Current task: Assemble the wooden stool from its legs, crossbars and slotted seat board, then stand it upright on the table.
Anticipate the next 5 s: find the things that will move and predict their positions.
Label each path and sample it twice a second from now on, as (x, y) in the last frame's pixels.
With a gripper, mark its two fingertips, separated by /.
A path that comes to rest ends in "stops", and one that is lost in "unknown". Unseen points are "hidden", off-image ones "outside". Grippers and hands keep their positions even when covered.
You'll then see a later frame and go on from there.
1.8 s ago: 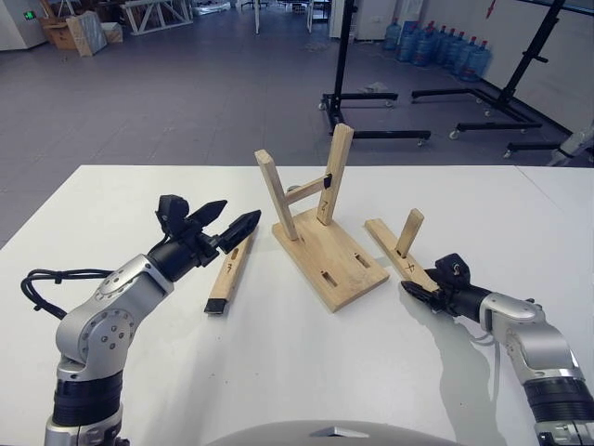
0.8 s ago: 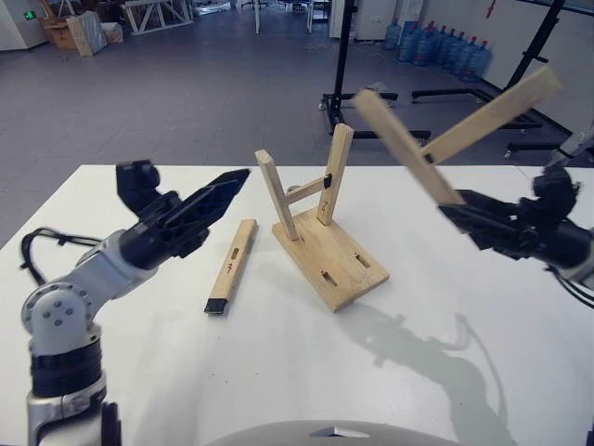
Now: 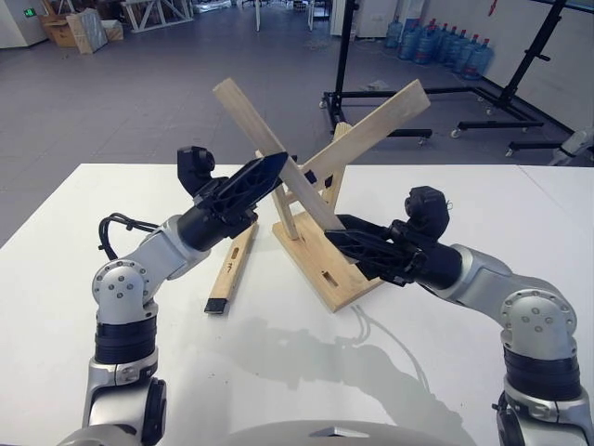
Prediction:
wooden leg with crossbar: (316, 164) (310, 169) (305, 174) (300, 179) (292, 189) (284, 190) (280, 192) (282, 199) (282, 215) (281, 227) (287, 238)
left gripper: (297, 157)/(288, 153) (294, 150)/(288, 145) (291, 143)/(288, 137) (289, 137)/(288, 128) (288, 151)/(297, 154) (278, 153)/(289, 161) (273, 157)/(284, 169) (278, 164)/(287, 179) (281, 183)/(287, 200) (283, 198)/(287, 215) (291, 212)/(294, 233)
right gripper: (324, 232)/(336, 215) (321, 235)/(331, 217) (318, 238)/(325, 218) (316, 242)/(320, 220) (397, 234)/(425, 208) (371, 258)/(399, 233) (358, 269)/(387, 247) (376, 257)/(410, 240) (377, 252)/(411, 237) (368, 253)/(402, 237) (364, 254)/(397, 239)

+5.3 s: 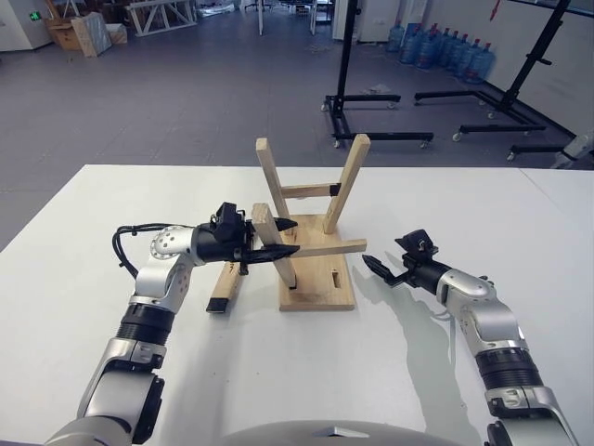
slotted wooden seat board with two legs: (315, 239) (318, 244) (313, 251) stops
wooden leg with crossbar: (292, 246) (299, 256) (304, 274) (305, 281) stops
slotted wooden leg marked 3: (232, 266) (232, 266) (232, 266) (232, 266) (232, 266) (232, 266) (232, 266) (226, 265) (245, 148) (264, 31) (312, 32)
left gripper: (298, 224)/(301, 248) (306, 235)/(309, 259) (296, 282)/(303, 313) (286, 266)/(290, 312) (204, 190)/(236, 215) (203, 265)/(242, 271) (206, 276)/(238, 283) (212, 278)/(228, 282) (236, 156)/(252, 158) (260, 34)/(275, 34) (287, 54)/(302, 54)
right gripper: (362, 255)/(394, 240) (357, 264)/(389, 245) (357, 262)/(391, 248) (355, 263)/(387, 250) (368, 262)/(402, 250) (387, 268)/(427, 261) (380, 266)/(416, 256) (378, 269)/(414, 260) (440, 161)/(466, 143) (503, 52)/(519, 26) (492, 20)/(480, 11)

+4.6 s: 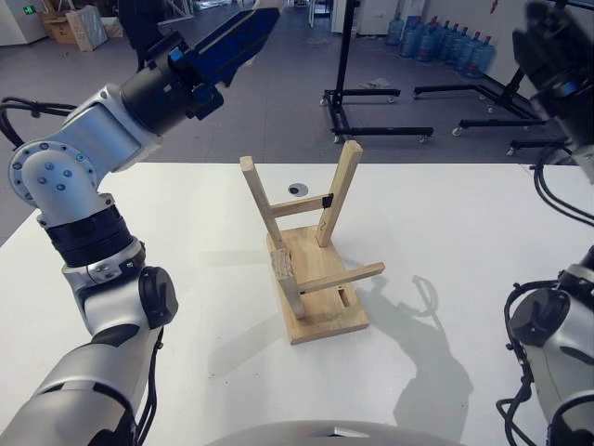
slotted wooden seat board with two legs: (310, 255) (310, 255) (310, 255) (310, 255) (310, 255) (310, 255) (310, 255) (310, 255) (309, 255) (306, 255) (298, 254)
wooden leg with crossbar: (305, 281) (305, 281) (305, 281) (305, 281) (305, 281) (305, 281) (305, 281) (305, 281) (301, 282) (292, 281) (271, 275)
slotted wooden leg marked 3: (267, 7) (323, 38) (379, 68) (402, 80) (402, 81) (415, 94) (436, 117) (457, 139) (456, 202) (425, 250) (389, 260)
left gripper: (265, 9)/(279, 9) (293, 65)/(307, 65) (321, 120)/(335, 121) (332, 143)/(346, 144) (332, 144)/(345, 146) (306, 118)/(321, 119) (263, 74)/(280, 74) (220, 29)/(239, 28) (235, 91)/(251, 90) (254, 127)/(268, 125) (259, 120)/(271, 118)
right gripper: (515, 31)/(529, 3) (486, 18)/(468, 13) (457, 5)/(407, 24) (437, 0)/(382, 28) (424, 0)/(382, 29) (425, 23)/(397, 49) (437, 62)/(422, 82) (448, 100)/(447, 114) (447, 172)/(443, 170) (412, 233)/(408, 217) (369, 252)/(368, 230)

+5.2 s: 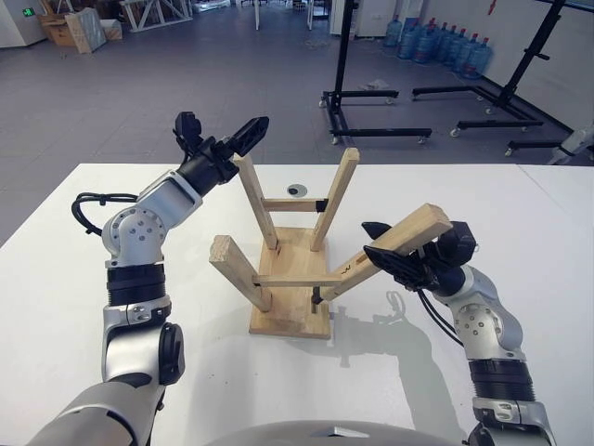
slotted wooden seat board with two legs: (293, 254) (293, 254) (290, 254) (285, 240) (282, 225) (281, 221) (280, 220) (279, 218) (278, 218) (279, 217) (274, 218)
wooden leg with crossbar: (257, 273) (257, 273) (252, 271) (244, 246) (238, 222) (236, 215) stops
slotted wooden leg marked 3: (384, 253) (373, 269) (355, 273) (329, 257) (312, 236) (306, 230) (303, 231) stops
left gripper: (257, 119)/(269, 117) (257, 117)/(270, 114) (258, 114)/(271, 111) outside (243, 141)/(279, 192) (252, 152)/(278, 209) (261, 166)/(277, 229) (254, 164)/(280, 214) outside (140, 152)/(187, 168) (164, 155)/(209, 185)
right gripper: (363, 246)/(361, 223) (349, 267)/(349, 242) (327, 277)/(328, 250) (301, 258)/(306, 234) (284, 233)/(293, 214) (279, 226)/(289, 209) (277, 228)/(285, 210) (270, 227)/(279, 210) stops

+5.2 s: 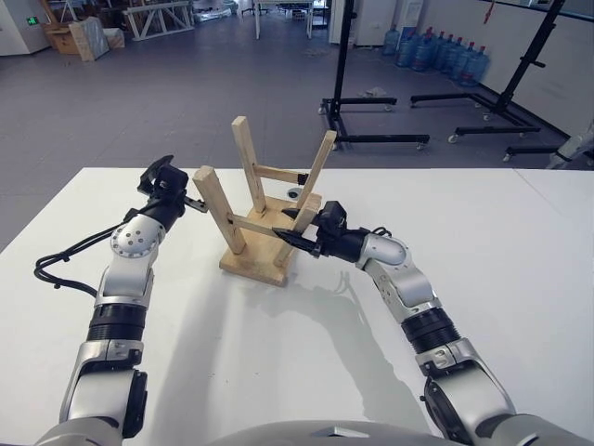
wooden leg with crossbar: (232, 214) (233, 209) (232, 208) (231, 209) (220, 196) (212, 185) (211, 184) (213, 184) (216, 182) (219, 180) (222, 178)
slotted wooden leg marked 3: (298, 230) (293, 232) (290, 234) (288, 235) (262, 228) (236, 221) (234, 220) (239, 220) (232, 220) (224, 219) (216, 218)
left gripper: (174, 156)/(218, 192) (178, 164)/(223, 195) (165, 169)/(210, 189) (189, 179)/(223, 205) (211, 183)/(239, 206) (208, 138)/(229, 142) (214, 147)/(230, 156) (227, 213)/(242, 240) (225, 208)/(238, 233) (223, 203)/(234, 226) (221, 198)/(229, 219)
right gripper: (272, 229)/(281, 210) (264, 234)/(274, 215) (282, 253)/(295, 228) (362, 217)/(386, 201) (322, 223)/(347, 208) (308, 244)/(325, 218) (337, 226)/(349, 197) (336, 198)/(346, 173) (325, 203)/(335, 180) (314, 209)/(325, 186) (303, 215)/(314, 193)

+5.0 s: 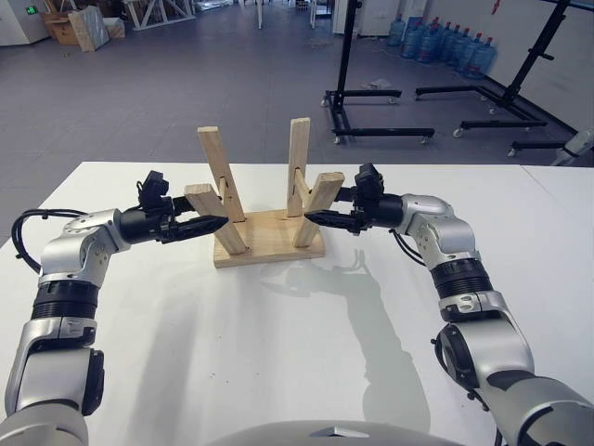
slotted wooden seat board with two legs: (278, 219) (281, 227) (290, 261) (304, 320) (303, 314) (303, 314) (303, 314) (303, 314) (303, 314) (308, 289) (315, 175)
wooden leg with crossbar: (222, 178) (226, 183) (232, 217) (242, 289) (243, 285) (243, 285) (243, 285) (243, 285) (243, 285) (250, 274) (262, 207)
slotted wooden leg marked 3: (216, 218) (216, 221) (220, 230) (234, 266) (235, 258) (236, 258) (237, 258) (238, 257) (238, 257) (244, 233) (259, 175)
left gripper: (221, 198)/(229, 219) (225, 190)/(226, 201) (233, 185)/(232, 187) (256, 216)/(259, 205) (250, 195)/(254, 170) (239, 233)/(243, 235) (229, 271)/(231, 301) (219, 309)/(220, 366) (230, 322)/(231, 368) (241, 302)/(244, 320) (255, 171)/(259, 165)
right gripper: (303, 215)/(314, 193) (309, 208)/(317, 196) (319, 201)/(326, 196) (322, 209)/(328, 218) (330, 176)/(332, 200) (341, 234)/(342, 234) (351, 292)/(351, 269) (362, 350)/(360, 303) (344, 347)/(351, 308) (354, 319)/(357, 300) (365, 150)/(368, 161)

